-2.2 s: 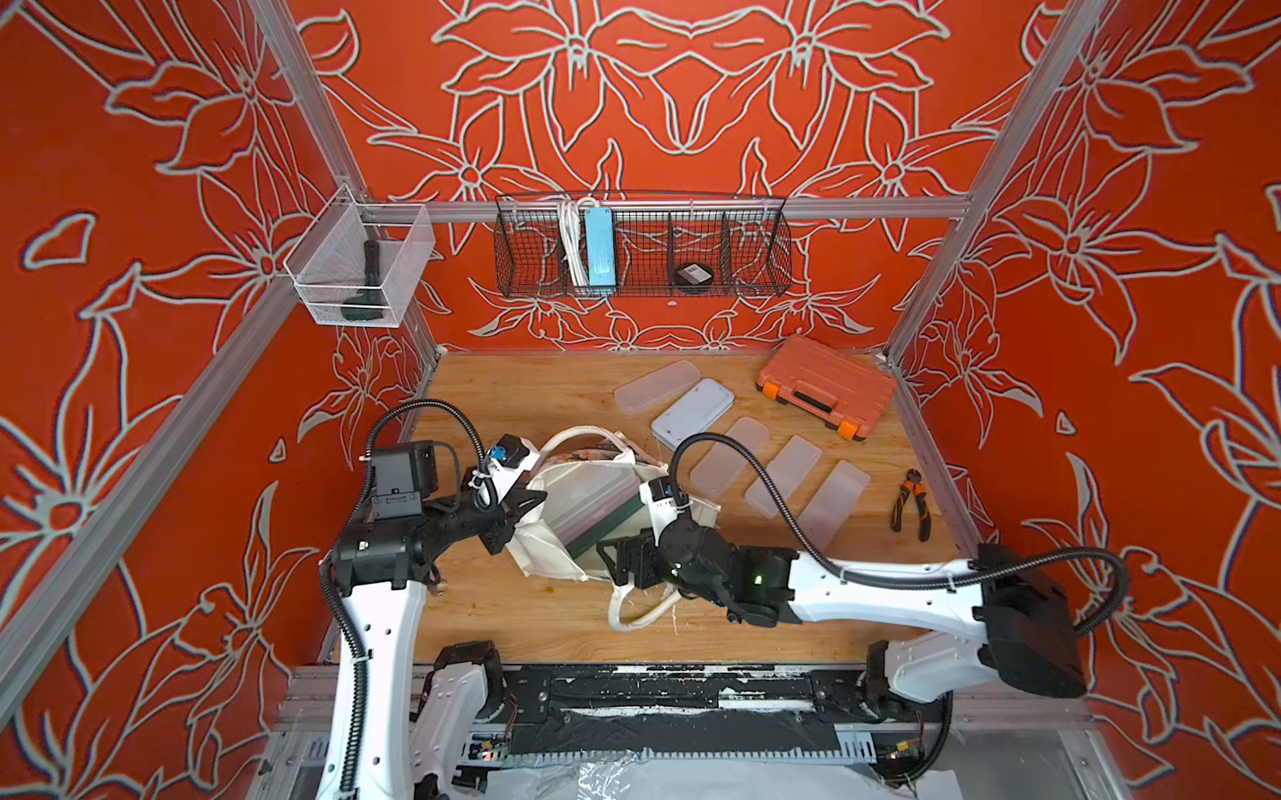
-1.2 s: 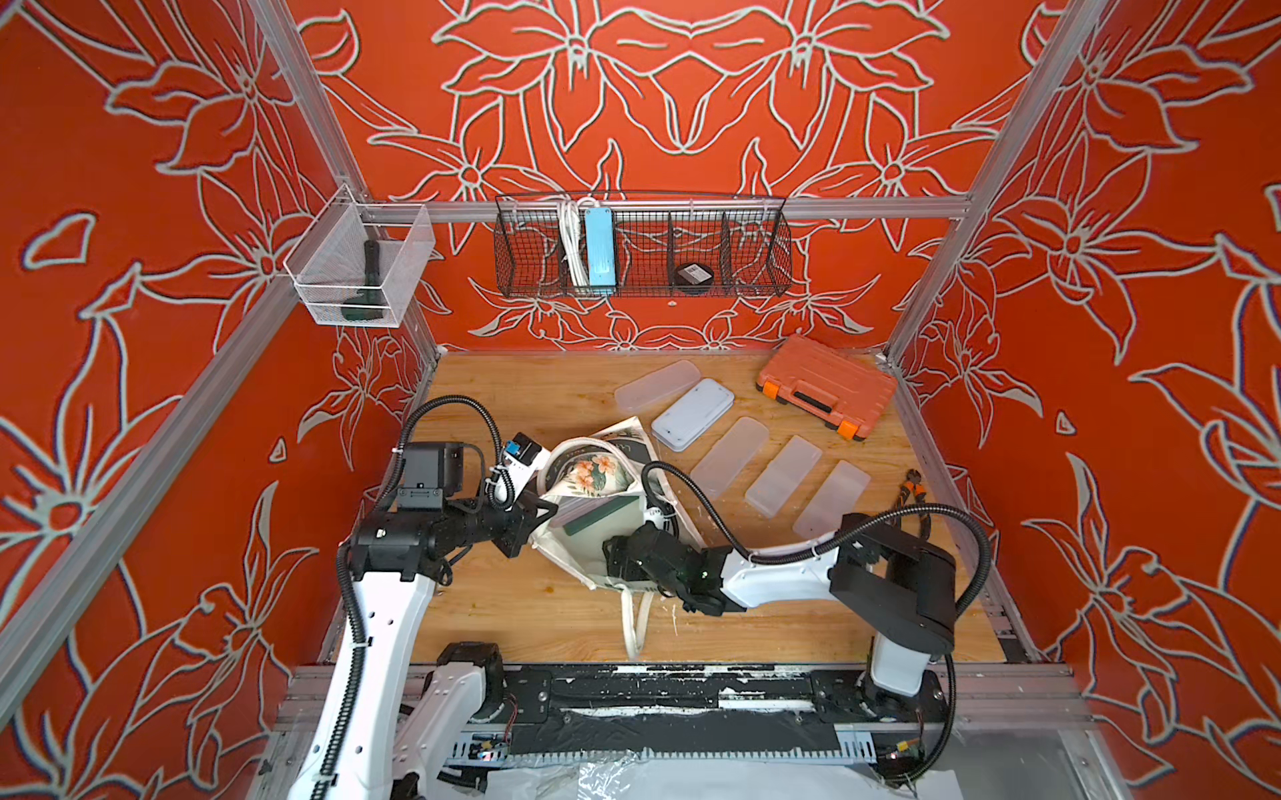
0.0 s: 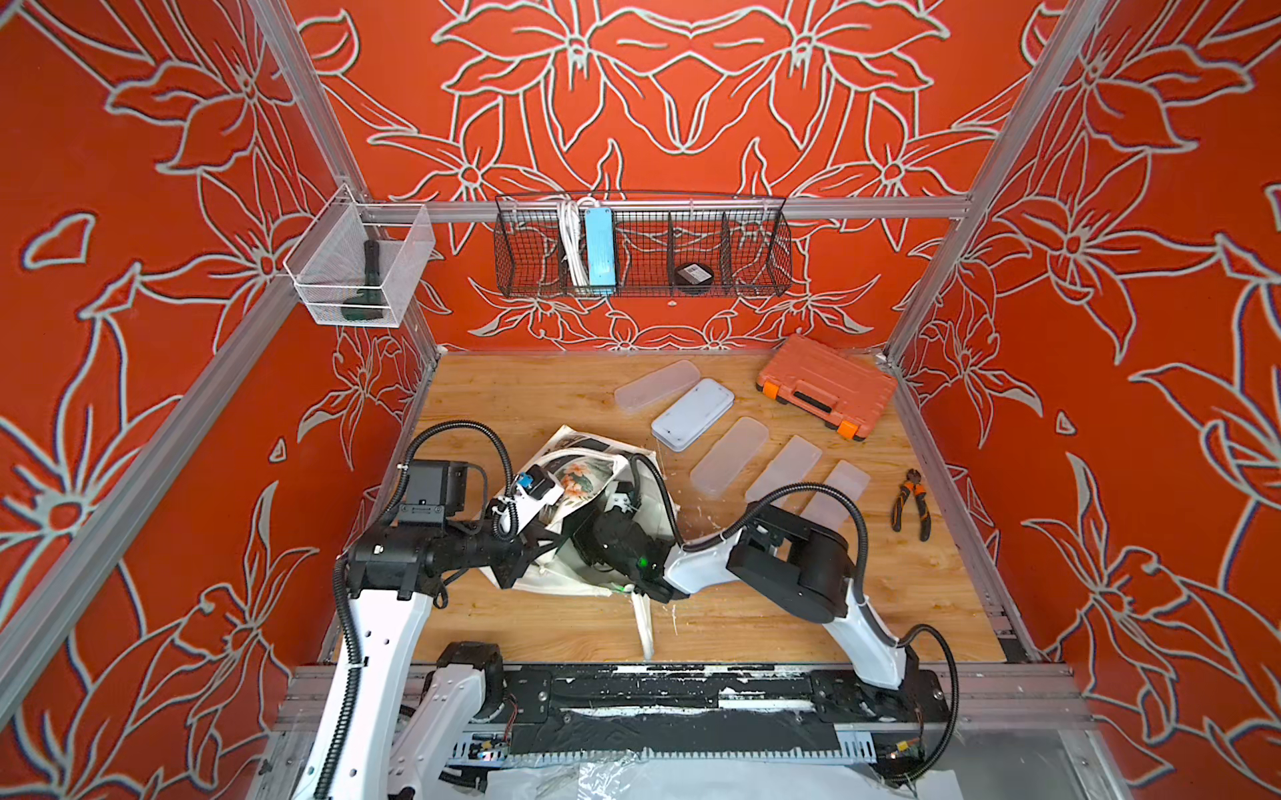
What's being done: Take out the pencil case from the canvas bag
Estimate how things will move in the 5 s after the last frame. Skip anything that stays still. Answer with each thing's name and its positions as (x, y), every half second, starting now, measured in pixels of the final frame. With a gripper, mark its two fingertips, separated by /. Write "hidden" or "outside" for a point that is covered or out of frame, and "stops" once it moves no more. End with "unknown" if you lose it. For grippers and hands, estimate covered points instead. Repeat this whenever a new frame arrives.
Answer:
cream canvas bag: (582, 514) (568, 516) (580, 510) (578, 507) (576, 504) (574, 502) (571, 501) (568, 500) (566, 499) (561, 499) (546, 504)
dark green pencil case: (588, 514) hidden (598, 512) (598, 512) (598, 512) (600, 513) (609, 516) (617, 519) hidden hidden hidden
robot's right gripper: (550, 500)/(569, 529) (542, 503)/(558, 520) (572, 503)/(596, 512) (604, 494)/(617, 497) (606, 517)/(626, 525) (573, 519)/(600, 535) (569, 517)/(583, 528) (600, 516)/(617, 522) (605, 532)/(634, 538) (599, 539)/(635, 539) (598, 551)/(640, 534)

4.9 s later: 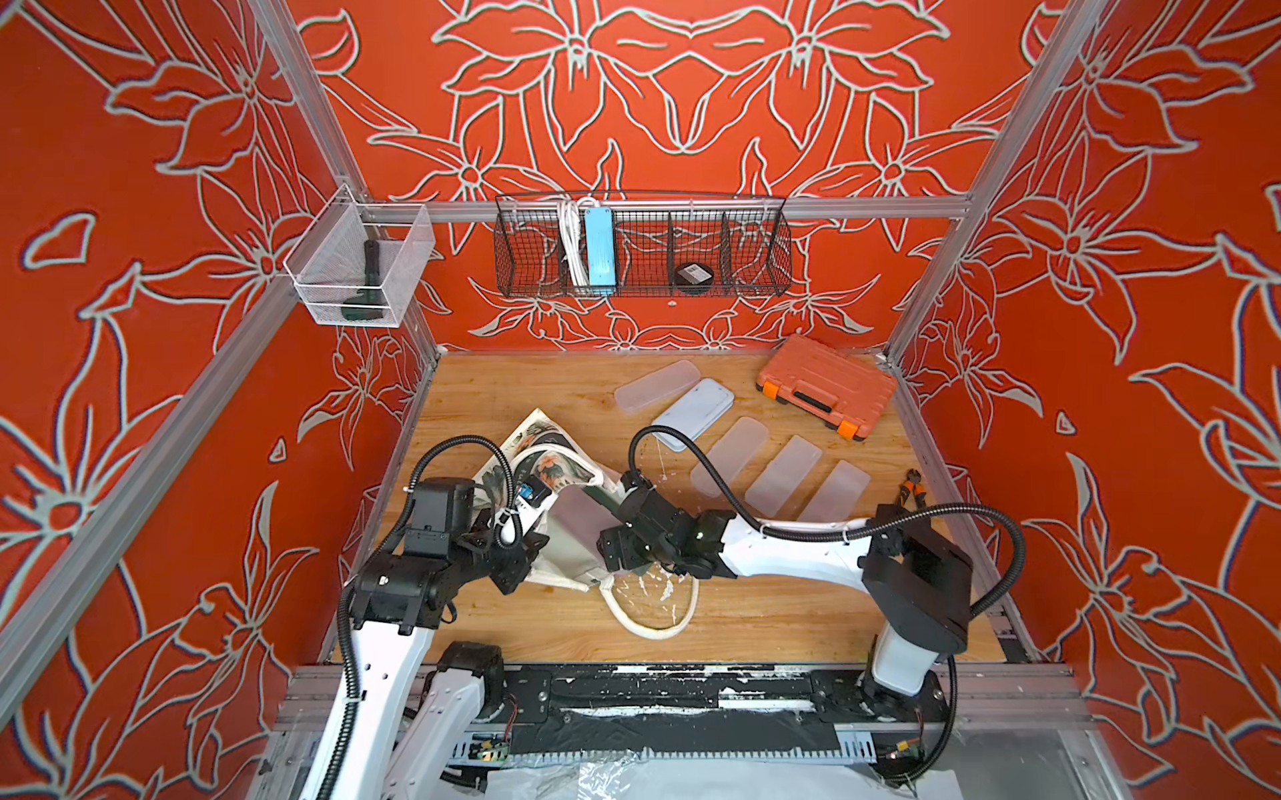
pink pencil case: (590, 528) (595, 534) (602, 536) (605, 536) (605, 536) (601, 539) (601, 541) (612, 532) stops
robot's right gripper: (597, 548)/(639, 534) (605, 559)/(646, 532) (625, 555)/(668, 529) (639, 573)/(682, 549) (616, 572)/(655, 536) (595, 570)/(632, 532) (598, 567)/(627, 536) (605, 560)/(634, 531) (624, 558)/(654, 530) (631, 567)/(666, 538) (615, 562)/(655, 529)

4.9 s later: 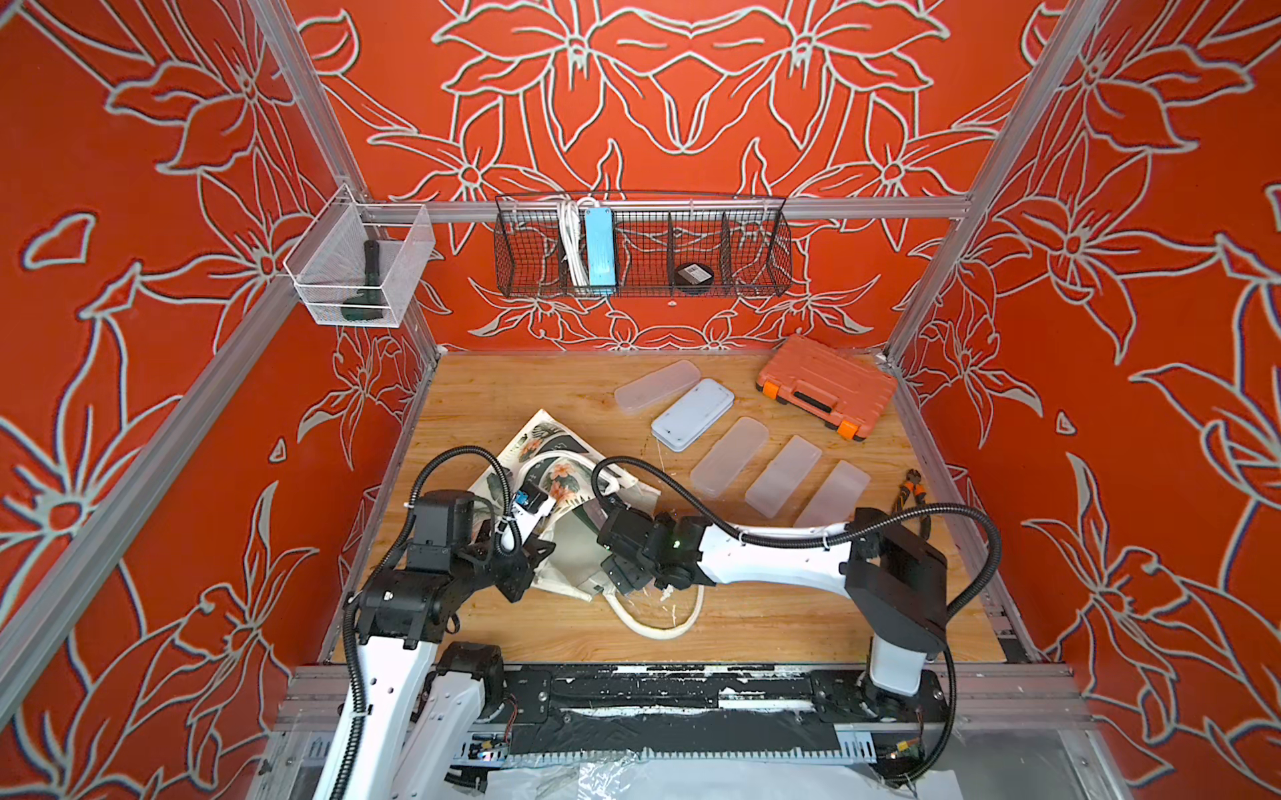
pink pencil case: (621, 538) (622, 536) (641, 534) (659, 533) (689, 532) (725, 541) (737, 560) stops
robot's left gripper: (550, 544)/(553, 546) (550, 543)/(553, 546) (549, 543)/(552, 545) (546, 531)/(549, 534) (540, 524)/(543, 526) (538, 520)/(542, 522) (538, 515)/(542, 517) (538, 515)/(542, 517) (539, 516)/(543, 518) (534, 512)/(538, 514) (529, 501)/(533, 503)
robot's right gripper: (615, 565)/(655, 531) (622, 558)/(657, 529) (633, 557)/(666, 530) (651, 557)/(684, 531) (687, 551)/(722, 527) (716, 558)/(751, 533) (723, 567)/(757, 542) (720, 573)/(756, 548) (700, 566)/(744, 544) (690, 560)/(735, 547) (676, 548)/(720, 543)

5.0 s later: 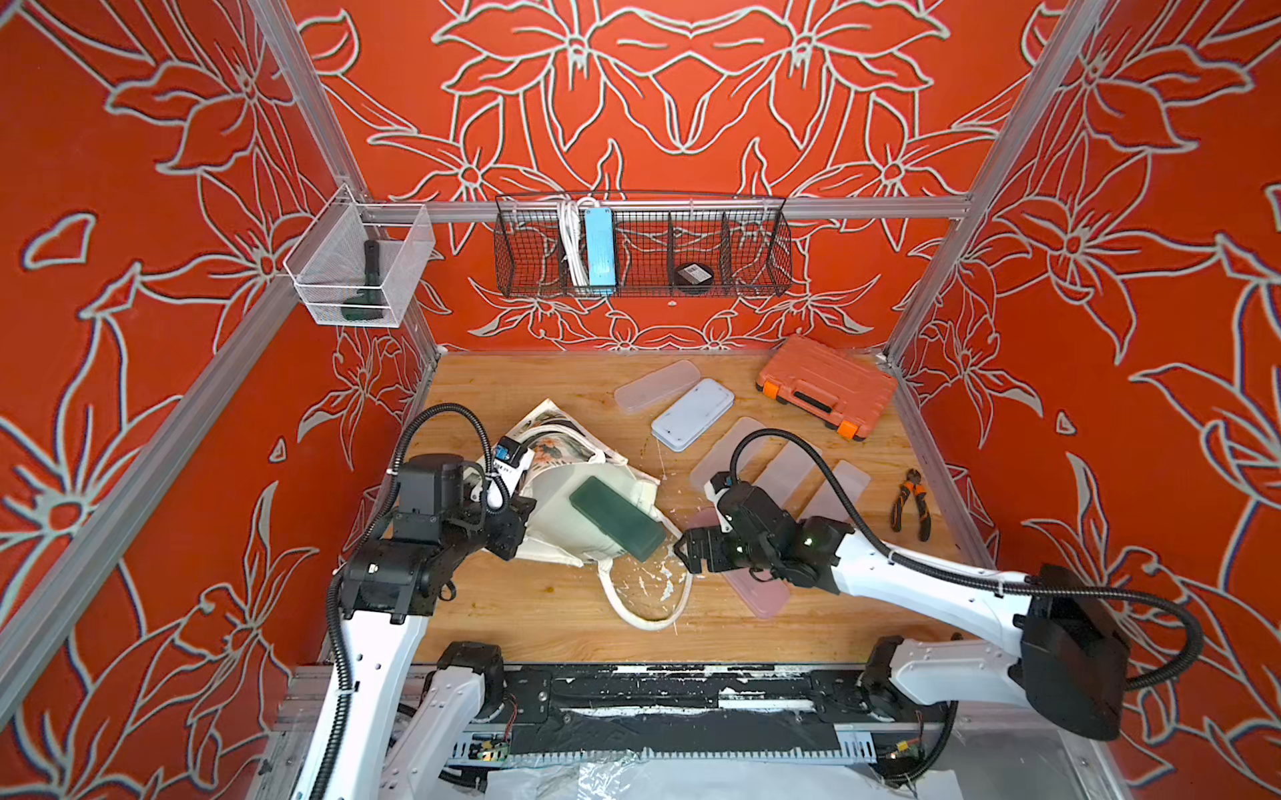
dark green pencil case: (618, 518) (617, 520) (618, 518) (618, 518) (618, 520) (623, 523) (630, 528) (640, 523) (646, 508) (655, 497) (677, 478)
robot's right gripper: (676, 548)/(720, 543) (661, 535)/(699, 541) (651, 534)/(684, 547) (643, 530)/(669, 543) (641, 529)/(661, 541) (641, 523)/(649, 528) (655, 528)/(663, 533) (664, 530)/(673, 533) (672, 501)/(681, 504) (686, 502)/(694, 504) (711, 481)/(720, 483)

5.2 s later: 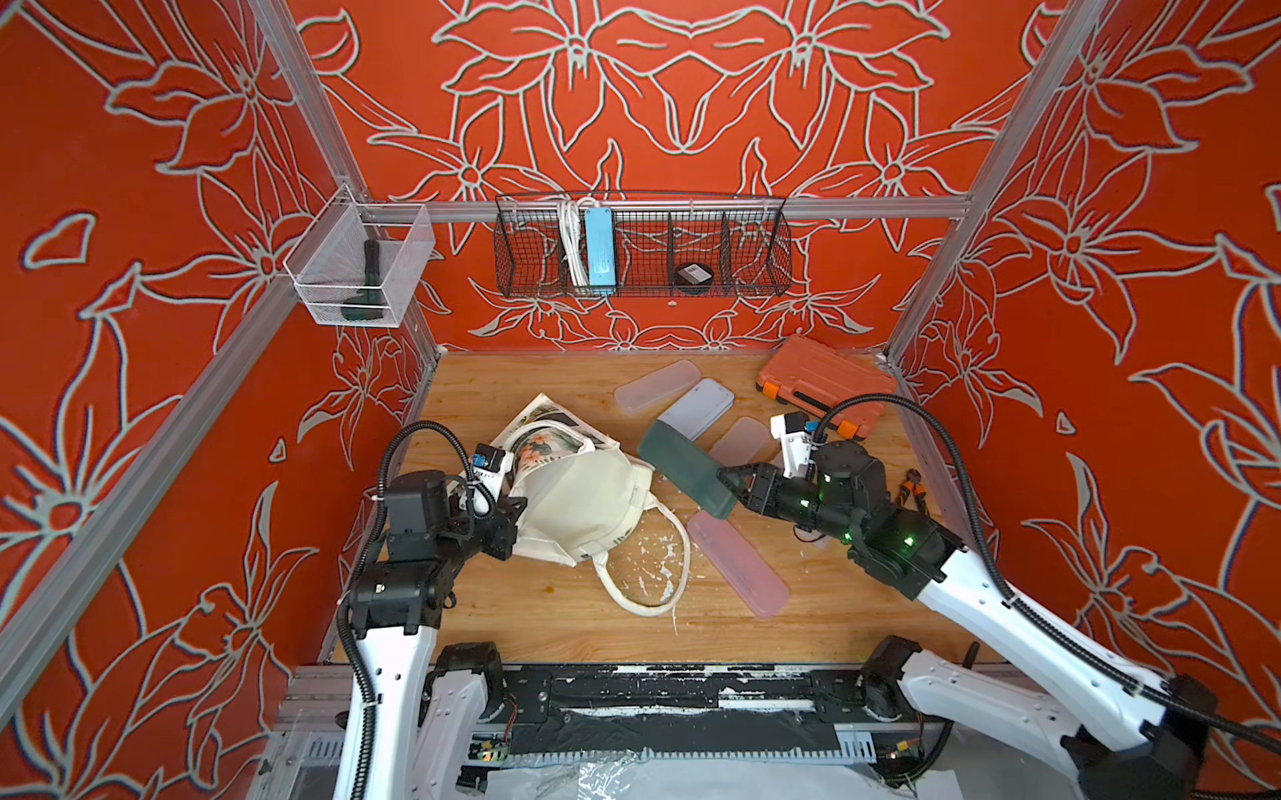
dark green pencil case: (689, 468) (691, 466) (679, 466) (667, 470) (654, 467) (645, 459) (657, 459) (670, 462) stops
robot's left gripper: (521, 500)/(525, 501) (524, 504)/(528, 506) (527, 516)/(531, 518) (528, 526)/(531, 528) (531, 532)/(534, 534) (530, 532)/(534, 534) (530, 534)/(534, 536) (528, 534)/(532, 536) (527, 534)/(531, 536) (525, 522)/(529, 524) (527, 513)/(531, 515)
robot's right gripper: (718, 474)/(727, 477) (712, 469)/(722, 473) (699, 466)/(709, 470) (687, 472)/(698, 476) (671, 464)/(681, 469) (665, 463)/(674, 467) (665, 470)/(675, 474) (675, 483)/(688, 487) (675, 486)/(702, 491) (670, 470)/(703, 476) (678, 466)/(716, 476)

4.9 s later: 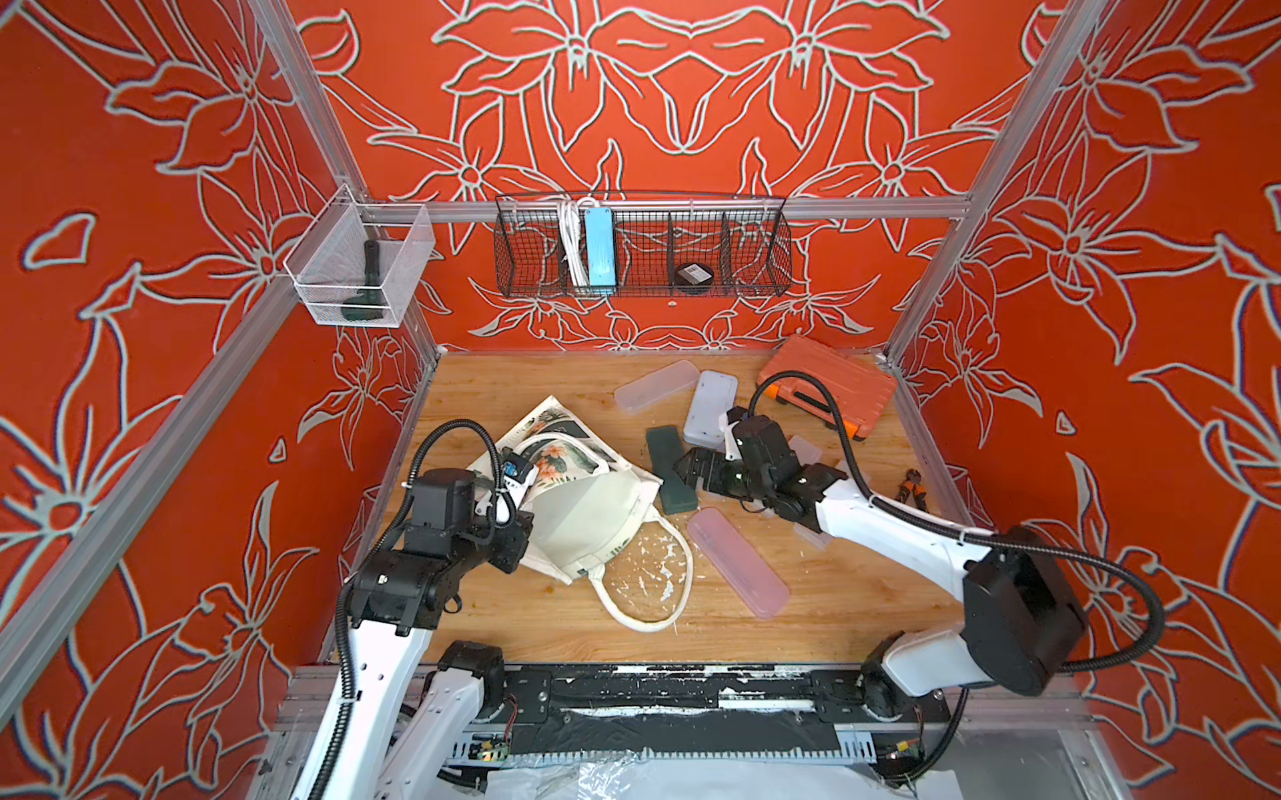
cream canvas bag: (566, 492) (574, 488) (578, 488) (578, 488) (576, 491) (576, 494) (576, 497) (572, 500) (564, 503) (548, 515) (536, 521)
robot's left gripper: (527, 515)/(531, 517) (529, 508)/(533, 510) (532, 505)/(536, 507) (533, 506)/(537, 508) (534, 506)/(538, 508) (535, 508)/(539, 510) (535, 513)/(539, 515) (541, 523)/(545, 526) (546, 532)/(549, 534) (536, 556)/(539, 560) (542, 565)/(544, 569)
robot's right gripper: (674, 466)/(712, 476) (678, 492)/(713, 499) (642, 527)/(679, 518) (620, 543)/(654, 526) (604, 550)/(635, 533) (589, 555)/(621, 541) (573, 545)/(608, 542) (570, 525)/(602, 536) (569, 522)/(596, 535) (563, 533)/(590, 546) (555, 533)/(580, 545)

